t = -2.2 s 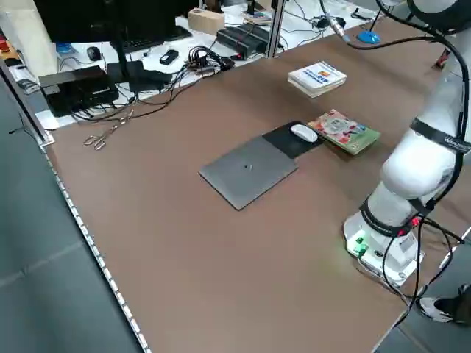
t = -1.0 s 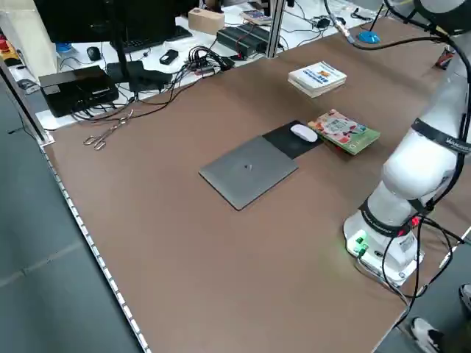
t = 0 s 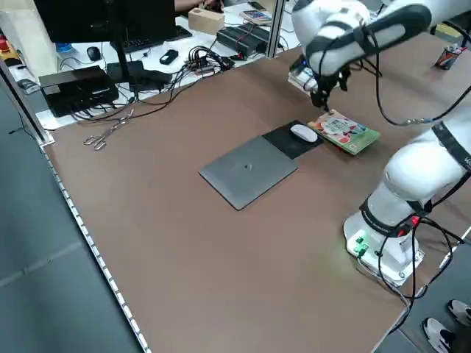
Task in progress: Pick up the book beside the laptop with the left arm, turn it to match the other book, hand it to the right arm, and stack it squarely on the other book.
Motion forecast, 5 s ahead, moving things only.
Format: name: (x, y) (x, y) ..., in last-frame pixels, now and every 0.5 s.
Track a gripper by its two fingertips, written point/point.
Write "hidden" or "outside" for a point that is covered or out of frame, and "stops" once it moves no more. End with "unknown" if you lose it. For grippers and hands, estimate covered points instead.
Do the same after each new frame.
green book with colorful illustrated cover: (344, 132) (344, 132) (344, 132) (344, 132) (343, 131) (341, 127) (336, 119) (331, 111) (329, 99) (328, 86) (328, 73)
black robot gripper: (328, 112)/(345, 90) (326, 135)/(335, 116) (328, 150)/(332, 133) (334, 152)/(338, 135) (336, 148)/(339, 137) (334, 138)/(335, 133) (329, 122)/(330, 118) (324, 106)/(326, 102) (321, 89)/(324, 86) (321, 72)/(323, 69) (320, 54)/(323, 53)

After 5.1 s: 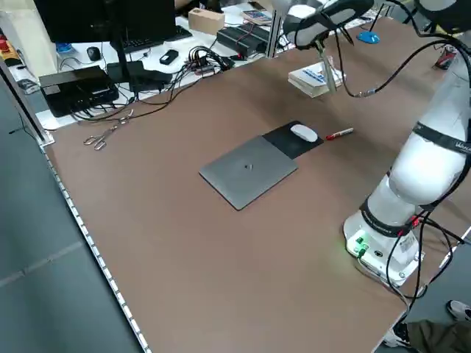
black robot gripper: (320, 51)/(323, 49) (318, 52)/(320, 50) (315, 53)/(318, 51) (313, 54)/(315, 52) stops

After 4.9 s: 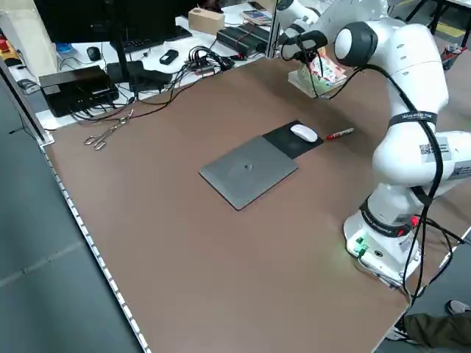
black robot gripper: (314, 57)/(316, 54) (312, 61)/(318, 54) (306, 61)/(314, 53) (284, 49)/(293, 43) (272, 41)/(279, 38) (295, 50)/(299, 50) (308, 59)/(310, 60) (307, 65)/(309, 67) (306, 72)/(308, 74) (307, 70)/(309, 71) (307, 67)/(309, 68)

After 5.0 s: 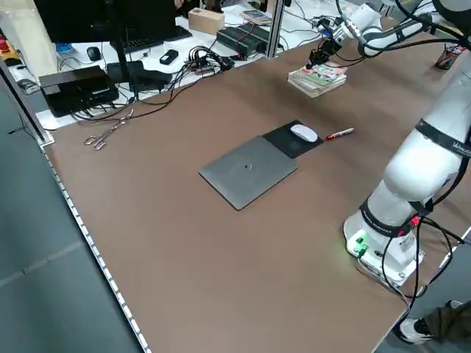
black robot gripper: (307, 67)/(309, 68) (307, 66)/(309, 67) (307, 64)/(309, 65) (314, 60)/(317, 62) (324, 57)/(326, 58) (329, 60)/(331, 61) (331, 67)/(334, 68) (332, 70)/(334, 71) (333, 72)/(335, 73) (326, 72)/(328, 73) (317, 72)/(319, 73)

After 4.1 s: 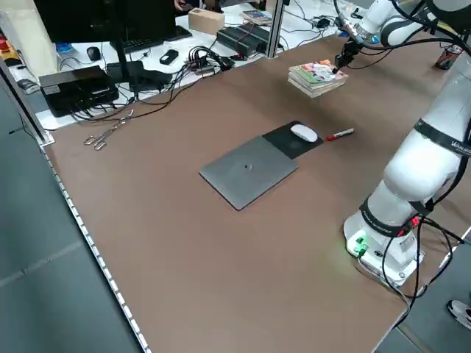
black robot gripper: (333, 72)/(335, 74) (324, 72)/(326, 73) (315, 72)/(318, 73) (308, 72)/(310, 73) (307, 75)/(310, 77) (307, 78)/(309, 80) (307, 80)/(309, 82) stops

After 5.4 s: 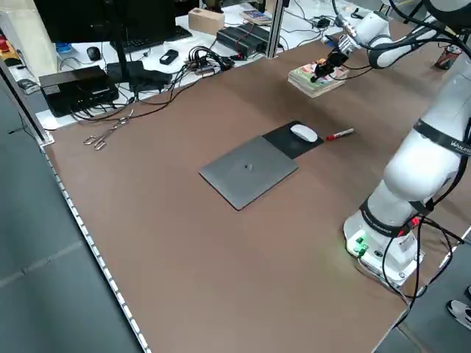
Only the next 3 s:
black robot gripper: (311, 80)/(313, 82) (321, 59)/(323, 60) (330, 37)/(333, 39) outside outside outside outside

